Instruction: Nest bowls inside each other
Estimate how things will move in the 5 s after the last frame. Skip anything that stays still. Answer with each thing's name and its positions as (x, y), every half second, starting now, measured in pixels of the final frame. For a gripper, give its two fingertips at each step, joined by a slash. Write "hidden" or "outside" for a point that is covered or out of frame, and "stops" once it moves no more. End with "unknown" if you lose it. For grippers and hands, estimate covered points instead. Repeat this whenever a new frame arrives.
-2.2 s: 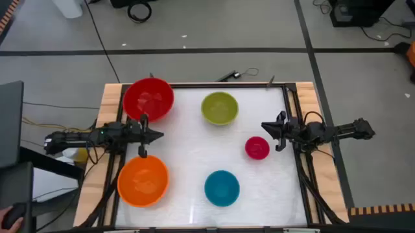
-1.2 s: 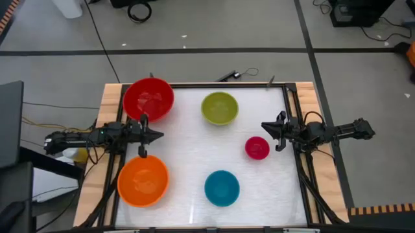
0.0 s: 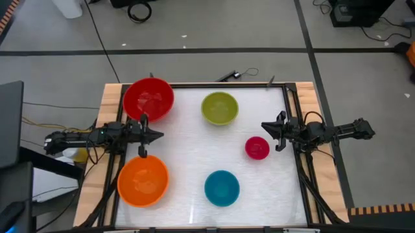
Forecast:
robot's left gripper: (163, 134)/(163, 135) (164, 134)/(163, 135) (164, 134)/(163, 135) (163, 134)/(163, 135) (164, 134)/(164, 135) (164, 134)/(163, 135) (164, 134)/(163, 135) (163, 133)/(163, 134) (162, 130)/(162, 130) (163, 132)/(164, 132) (163, 121)/(164, 125)
robot's right gripper: (261, 125)/(262, 123) (261, 125)/(262, 123) (261, 125)/(262, 123) (261, 125)/(262, 123) (261, 125)/(262, 123) (261, 124)/(262, 122) (262, 123)/(262, 121) (264, 121)/(264, 119) (256, 130)/(256, 129) (250, 131)/(250, 130) (247, 123)/(248, 120)

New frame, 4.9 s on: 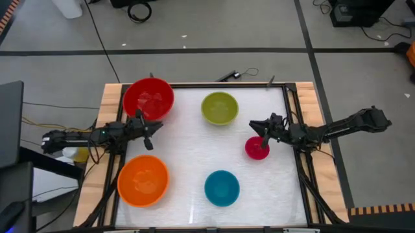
orange bowl: (143, 181) (143, 181) (143, 181) (143, 181) (143, 181) (143, 181) (143, 181) (143, 181) (153, 180) (168, 173) (180, 164)
robot's left gripper: (162, 122)/(163, 125) (165, 124)/(167, 128) (170, 121)/(172, 127) (176, 122)/(178, 129) (179, 119)/(181, 126) (178, 122)/(180, 129) (154, 152)/(153, 159) (153, 152)/(153, 159) (153, 156)/(153, 158) (168, 148)/(168, 148) (174, 141)/(175, 141)
robot's right gripper: (249, 123)/(250, 121) (242, 120)/(244, 117) (238, 129)/(241, 126) (229, 134)/(232, 130) (221, 133)/(223, 129) (214, 135)/(216, 129) (211, 138)/(214, 132) (211, 145)/(212, 138) (207, 144)/(210, 138) (190, 145)/(191, 138) (186, 150)/(187, 139)

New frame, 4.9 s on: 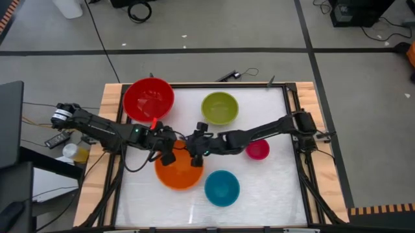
orange bowl: (179, 165) (185, 159) (169, 129) (156, 101) (151, 99) (153, 106) stops
robot's left gripper: (174, 142)/(174, 143) (175, 140)/(175, 142) (157, 126)/(159, 134) (153, 116)/(157, 124) (160, 122)/(165, 129) (162, 124)/(166, 132) (159, 125)/(163, 132) (157, 128)/(161, 135) (167, 127)/(172, 134) (194, 141)/(196, 148) (212, 157)/(212, 165)
robot's right gripper: (185, 148)/(187, 138) (188, 140)/(189, 139) (174, 109)/(175, 107) (171, 81)/(173, 80) (161, 86)/(165, 84) (157, 84)/(164, 80) (165, 96)/(170, 89) (192, 111)/(196, 104) (218, 135)/(222, 129) (227, 150)/(230, 144) (231, 143)/(235, 136)

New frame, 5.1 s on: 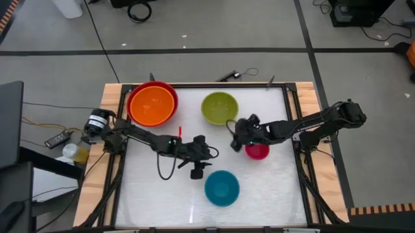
green bowl: (220, 108) (220, 108) (199, 106) (173, 104) (159, 105) (160, 107) (158, 109) stops
teal bowl: (222, 188) (222, 188) (222, 188) (222, 188) (222, 188) (222, 188) (222, 188) (222, 188) (222, 188) (222, 188) (216, 180)
robot's left gripper: (212, 157)/(212, 164) (205, 144)/(206, 152) (183, 126)/(186, 133) (172, 120)/(175, 128) (163, 119)/(168, 125) (162, 119)/(167, 126) (161, 119)/(165, 125) (161, 117)/(165, 124) (161, 120)/(165, 127) (172, 129)/(176, 136) (182, 138)/(185, 145)
robot's right gripper: (230, 132)/(235, 126) (235, 109)/(241, 107) (219, 116)/(220, 116) (186, 94)/(186, 94) (167, 95)/(170, 94) (170, 94)/(177, 88) (178, 108)/(183, 101) (178, 109)/(183, 102) (202, 137)/(204, 128) (219, 180)/(219, 171) (222, 176)/(223, 170)

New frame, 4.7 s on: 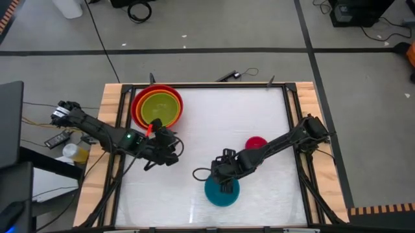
teal bowl: (222, 188) (212, 174) (202, 166) (201, 162) (201, 158) (198, 161) (194, 153) (182, 139) (169, 125) (157, 111) (158, 111)
robot's left gripper: (177, 133)/(181, 140) (186, 141)/(190, 148) (191, 141)/(196, 151) (189, 137)/(194, 144) (190, 138)/(195, 150) (193, 146)/(193, 147) (189, 139)/(189, 139) (171, 111)/(171, 112) (153, 98)/(153, 99) (147, 96)/(156, 101) (166, 104)/(173, 111)
robot's right gripper: (220, 179)/(220, 170) (218, 168)/(219, 165) (205, 152)/(206, 151) (206, 146)/(207, 145) (204, 146)/(205, 145) (202, 148)/(203, 146) (207, 150)/(209, 145) (218, 140)/(225, 132) (223, 144)/(230, 136) (237, 144)/(243, 136) (250, 157)/(254, 149)

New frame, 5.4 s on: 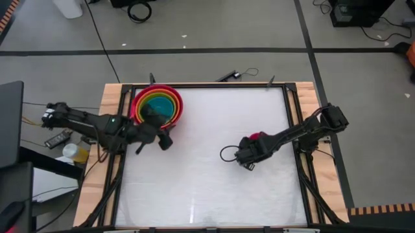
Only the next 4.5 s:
small pink bowl: (258, 144) (221, 121) (186, 106) (164, 108) (159, 113) stops
robot's left gripper: (171, 116)/(176, 124) (167, 119)/(172, 126) (163, 121)/(169, 127) (161, 122)/(167, 129) (161, 122)/(166, 128) (161, 126)/(166, 133) (178, 139)/(181, 147) (193, 134)/(195, 141) (174, 119)/(176, 127) (171, 131)/(171, 135)
robot's right gripper: (250, 154)/(253, 149) (214, 141)/(215, 141) (179, 112)/(179, 112) (158, 114)/(159, 112) (164, 112)/(170, 103) (181, 131)/(185, 123) (207, 151)/(210, 142) (229, 144)/(232, 136) (251, 137)/(251, 130) (253, 141)/(253, 141)

